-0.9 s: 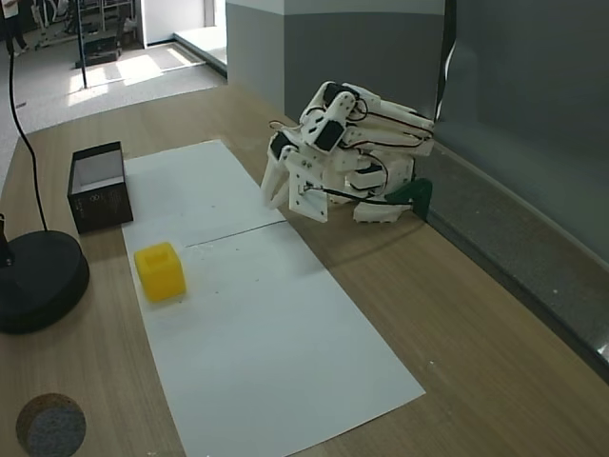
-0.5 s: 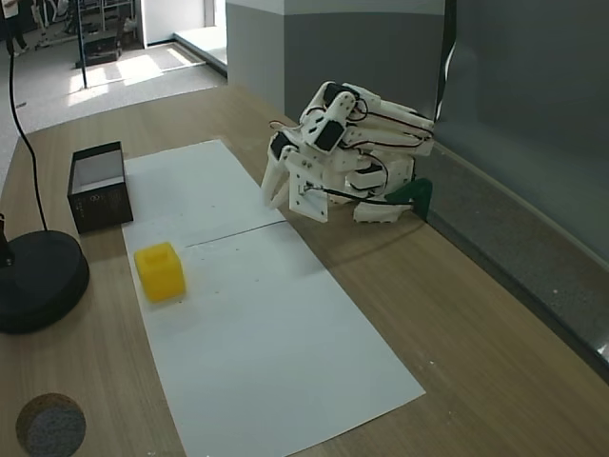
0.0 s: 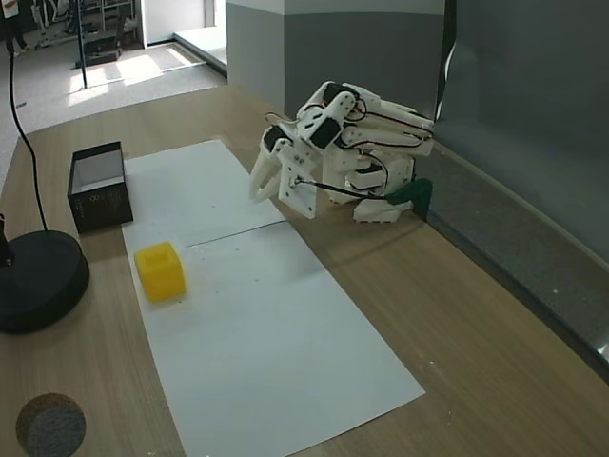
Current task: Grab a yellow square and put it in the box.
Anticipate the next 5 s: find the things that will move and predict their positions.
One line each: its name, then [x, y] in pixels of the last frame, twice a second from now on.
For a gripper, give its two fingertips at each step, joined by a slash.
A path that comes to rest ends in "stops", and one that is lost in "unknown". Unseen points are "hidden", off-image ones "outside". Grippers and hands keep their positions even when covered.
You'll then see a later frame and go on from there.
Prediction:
yellow cube: [160, 272] [160, 272] [160, 272] [160, 272] [160, 272] [164, 271] [156, 241] [113, 78] [98, 141] [94, 171] [92, 189]
gripper: [253, 201]/[253, 201] [255, 179]/[234, 151] [223, 185]/[183, 174] [195, 231]/[152, 241] [188, 238]/[132, 253] [188, 265]/[138, 281] [168, 244]/[144, 249] [118, 83]/[105, 71] [105, 143]/[89, 133] [107, 166]/[82, 153] [113, 144]/[111, 143]

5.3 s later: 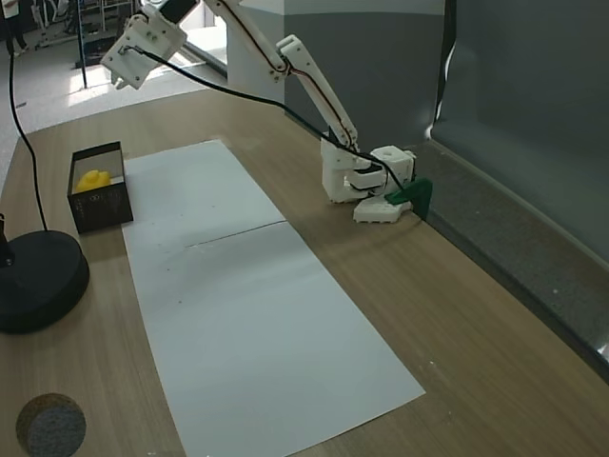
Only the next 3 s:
gripper: [114, 87]/[114, 87] [233, 61]/[233, 61] [273, 83]/[273, 83] [266, 120]/[266, 120] [254, 189]/[254, 189] [273, 213]/[273, 213] [273, 213]/[273, 213]

